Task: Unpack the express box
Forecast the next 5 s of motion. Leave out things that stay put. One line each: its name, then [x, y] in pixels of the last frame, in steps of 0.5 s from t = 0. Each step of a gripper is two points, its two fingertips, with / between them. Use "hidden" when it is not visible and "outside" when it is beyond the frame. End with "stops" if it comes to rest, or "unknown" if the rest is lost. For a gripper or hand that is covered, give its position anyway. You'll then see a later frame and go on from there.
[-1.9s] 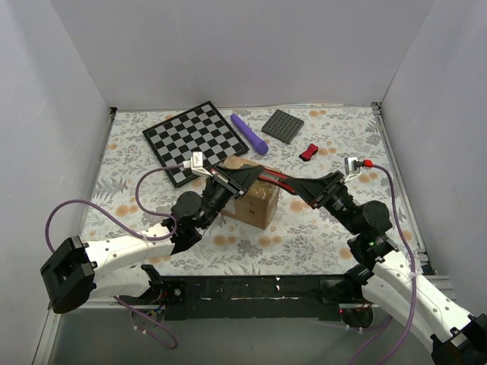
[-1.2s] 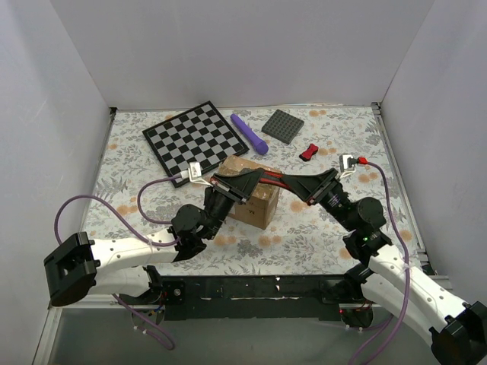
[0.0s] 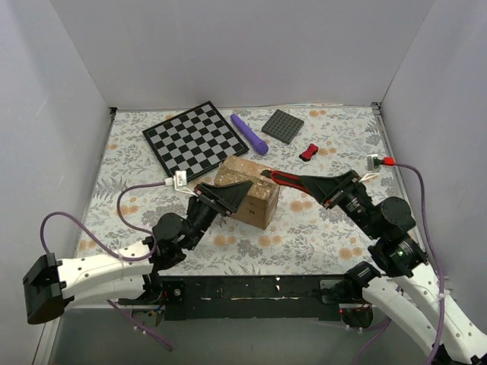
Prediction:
red and black utility knife: [289, 181] [308, 188] [308, 193] [309, 190] [310, 192] [311, 194] [311, 193] [310, 193] [310, 192] [309, 192] [307, 189]
robot's left gripper: [243, 181]/[251, 180] [214, 163]/[238, 162] [222, 182]/[246, 187] [234, 190]/[257, 196] [219, 182]/[246, 185] [208, 156]/[226, 152] [224, 171]/[234, 169] [222, 174]/[234, 172] [228, 171]/[232, 170] [227, 171]/[228, 171] [219, 164]/[220, 164]
robot's right gripper: [301, 175]/[303, 175] [316, 188]/[318, 190] [314, 190]/[316, 192] [315, 187]/[316, 189] [317, 188]/[318, 190] [319, 191]/[321, 192] [319, 190]/[320, 192] [317, 190]/[319, 191] [317, 189]/[318, 191] [318, 189]/[319, 191] [315, 186]/[316, 188]

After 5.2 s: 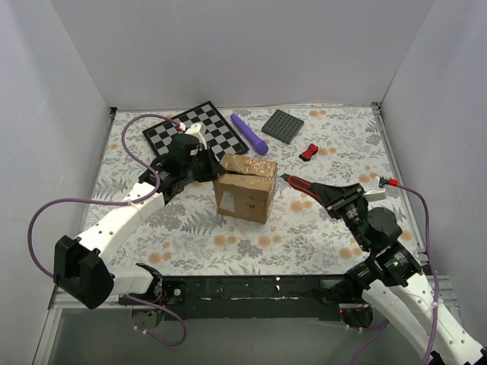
red and black utility knife: [306, 187] [304, 186] [302, 183] [302, 181] [303, 179] [301, 180] [301, 180] [298, 181] [293, 184] [290, 193] [288, 201]
robot's right gripper: [314, 184]/[315, 185] [311, 182]/[313, 184] [311, 177]/[312, 179] [308, 177]/[309, 179] [310, 175]/[311, 177] [308, 175]/[309, 177] [308, 176]/[310, 178] [302, 177]/[304, 179] [297, 180]/[299, 182] [291, 188]/[293, 189] [285, 202]/[287, 204]

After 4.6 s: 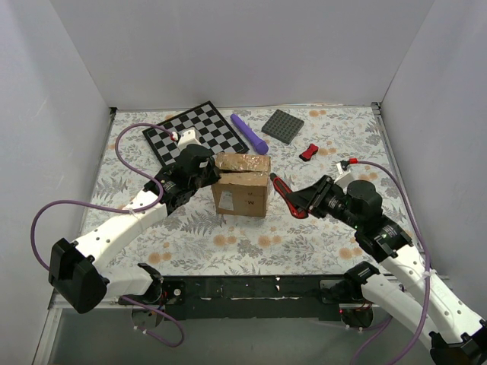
red and black utility knife: [288, 196] [288, 203] [287, 196] [286, 189] [285, 188] [284, 188] [282, 193] [279, 200] [281, 205] [296, 193] [305, 202]
robot's left gripper: [215, 169]/[217, 169] [215, 169]/[217, 168] [213, 170]/[215, 170] [213, 171]/[215, 170] [213, 171]/[215, 170] [214, 171]/[215, 170] [213, 171]/[215, 170] [212, 171]/[214, 171] [212, 171]/[214, 171] [200, 168]/[220, 161] [194, 152]/[217, 144]
robot's right gripper: [287, 196]/[289, 197] [286, 203]/[288, 205] [295, 193]/[297, 194] [285, 188]/[287, 189] [284, 187]/[287, 188] [284, 188]/[286, 189] [276, 198]/[278, 199] [275, 204]/[277, 205] [275, 210]/[277, 210] [293, 189]/[296, 189] [303, 211]/[307, 211]

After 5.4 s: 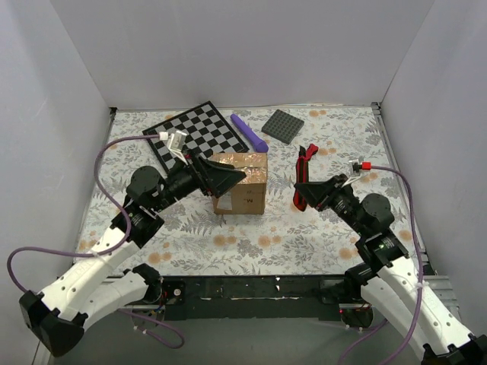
taped cardboard box: [238, 184] [238, 184] [238, 184] [238, 184] [238, 184] [238, 184] [238, 184] [239, 184] [244, 189] [248, 194] [248, 198]
red and black utility knife: [301, 179] [285, 181] [268, 183] [235, 190] [189, 210] [187, 210] [186, 198] stops
robot's left gripper: [233, 166]/[245, 172] [267, 177]/[271, 187] [281, 177]/[282, 178] [215, 163]/[217, 163] [177, 207]/[180, 204] [174, 204]/[176, 201] [171, 200]/[182, 182] [209, 182]/[214, 177] [207, 186]/[213, 181] [223, 169]/[233, 164] [215, 167]/[229, 160]
robot's right gripper: [296, 183]/[299, 182] [277, 191]/[278, 189] [276, 196]/[276, 194] [276, 194]/[282, 187] [283, 183]/[293, 176] [281, 181]/[292, 176] [279, 172]/[295, 170] [267, 133]/[279, 132] [255, 147]/[262, 145] [265, 172]/[273, 170] [257, 150]/[277, 144]

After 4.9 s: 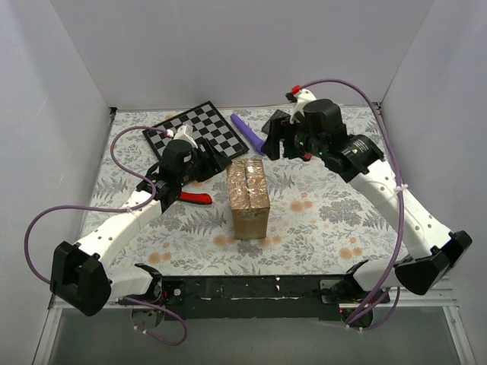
taped cardboard box: [248, 198] [248, 198] [248, 198] [247, 198] [250, 198] [258, 198] [261, 201] [260, 202] [264, 208] [260, 205] [256, 194]
robot's left gripper: [217, 167]/[230, 160] [211, 166]/[225, 158] [210, 170]/[224, 162] [214, 177]/[227, 169] [216, 172]/[230, 163] [218, 172]/[233, 163] [237, 172]/[253, 164] [239, 180]/[256, 174] [241, 187]/[252, 183] [241, 186]/[250, 183] [233, 171]/[241, 168]
robot's right gripper: [262, 148]/[282, 144] [246, 179]/[267, 167] [246, 185]/[266, 173] [245, 186]/[263, 175] [249, 182]/[262, 174] [255, 181]/[269, 175] [262, 182]/[275, 180] [266, 180]/[278, 180] [270, 179]/[278, 180] [268, 170]/[281, 170] [250, 172]/[272, 164]

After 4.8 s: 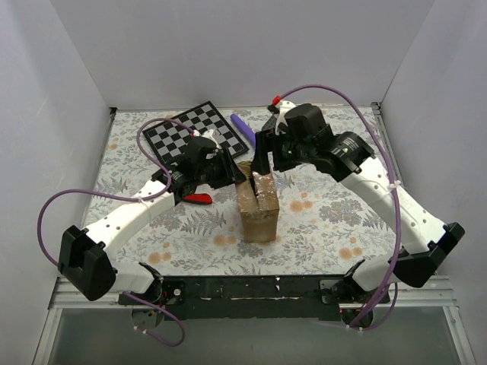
taped cardboard box: [257, 202] [255, 186] [256, 187] [259, 189] [260, 191] stops
robot's left gripper: [236, 179]/[244, 176] [234, 165]/[242, 163] [235, 167]/[242, 164] [236, 167]/[243, 164] [236, 170]/[243, 168] [234, 171]/[240, 168] [234, 172]/[240, 169] [234, 171]/[240, 169] [234, 171]/[240, 169] [234, 172]/[240, 170] [230, 173]/[243, 167]
robot's right gripper: [252, 167]/[273, 161] [251, 172]/[273, 163] [259, 171]/[272, 165] [264, 168]/[264, 168] [270, 166]/[270, 166] [268, 171]/[284, 164] [246, 178]/[268, 165] [261, 176]/[272, 169] [266, 171]/[266, 171] [272, 167]/[272, 167] [271, 168]/[271, 168]

